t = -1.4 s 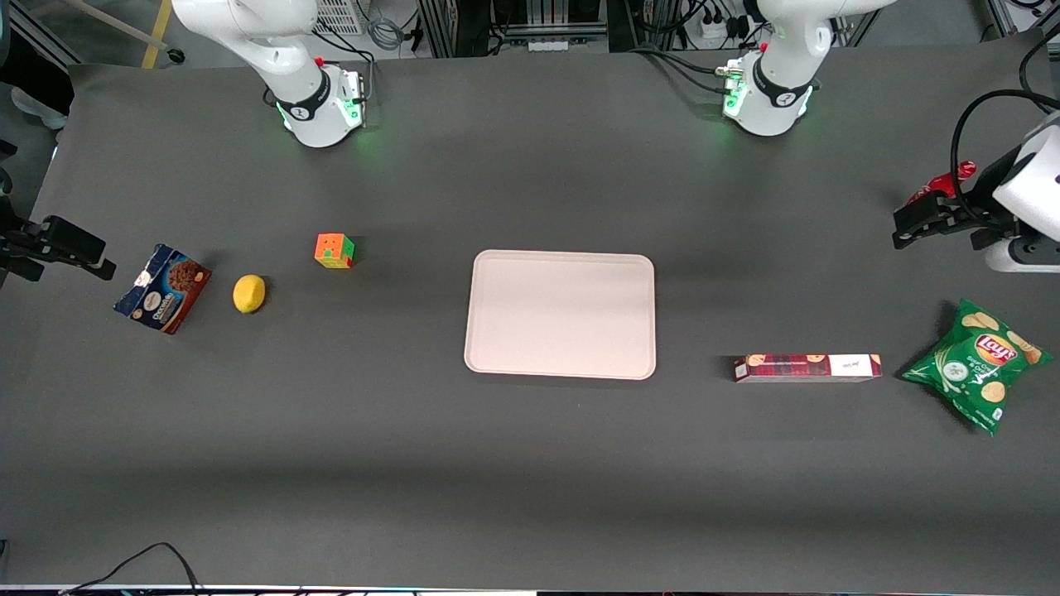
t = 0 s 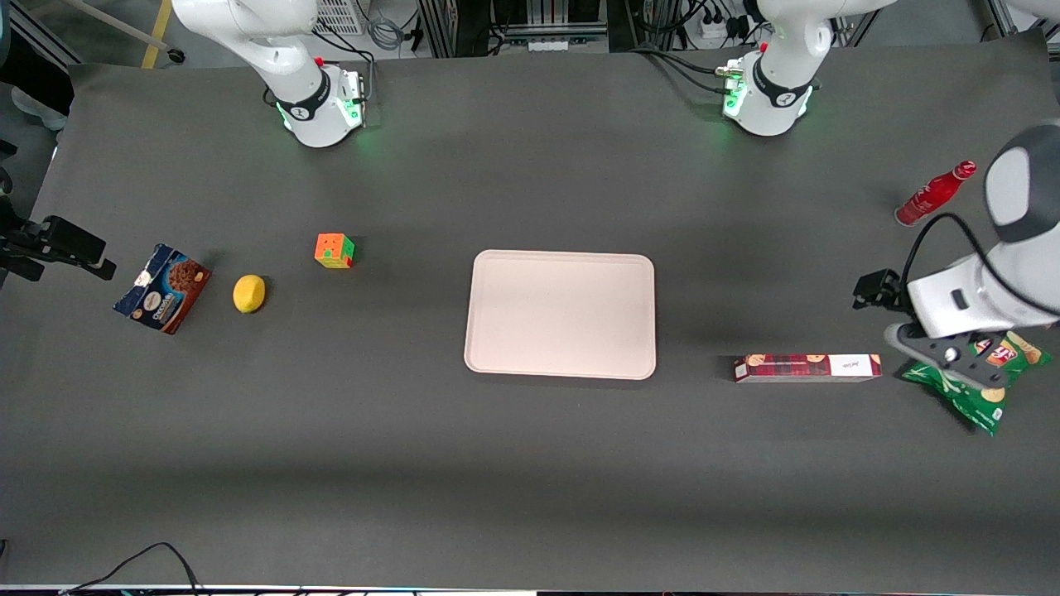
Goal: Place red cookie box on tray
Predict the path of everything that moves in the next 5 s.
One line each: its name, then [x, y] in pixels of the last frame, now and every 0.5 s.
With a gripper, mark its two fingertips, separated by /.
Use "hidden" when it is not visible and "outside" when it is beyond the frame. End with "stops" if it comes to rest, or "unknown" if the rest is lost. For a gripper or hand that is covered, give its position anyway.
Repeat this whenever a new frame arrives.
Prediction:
red cookie box: [808, 368] [808, 368] [808, 368] [808, 368] [808, 368] [808, 368] [808, 371] [791, 363] [707, 319] [646, 298] [628, 307]
gripper: [858, 304]/[911, 332] [841, 341]/[872, 389] [805, 347]/[825, 393] [799, 344]/[816, 388] [798, 348]/[813, 391] [801, 356]/[812, 390] [803, 365]/[808, 382] [793, 353]/[803, 369] [725, 303]/[743, 314] [626, 296]/[644, 301] [615, 304]/[632, 307]

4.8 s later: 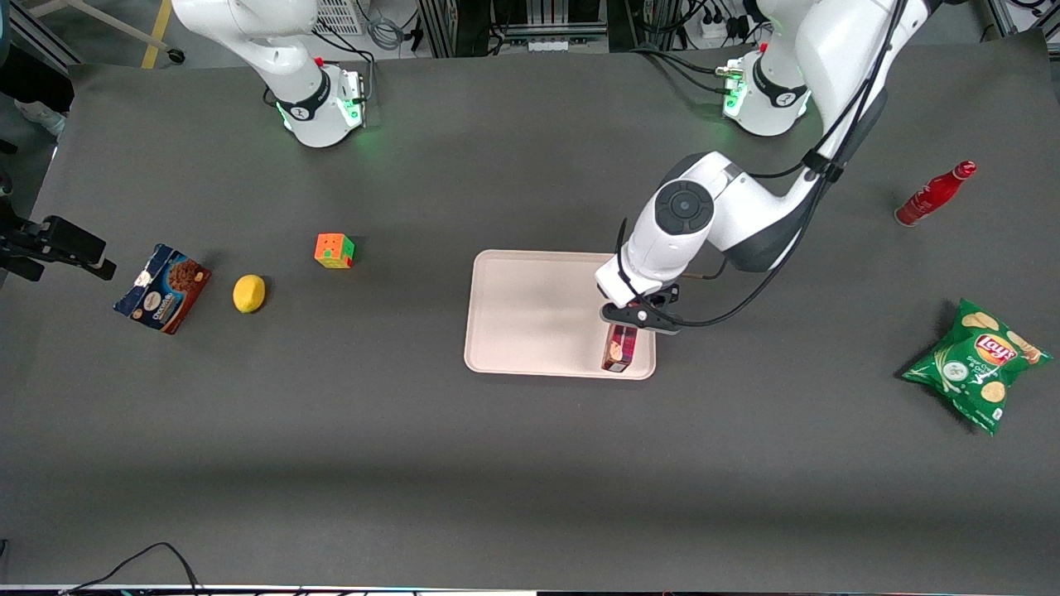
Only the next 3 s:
gripper: [619, 303]/[636, 306] [621, 309]/[638, 311] [624, 312]/[641, 313] [623, 311]/[641, 312] [615, 311]/[649, 313] [619, 320]/[666, 320] [739, 314]/[795, 321]

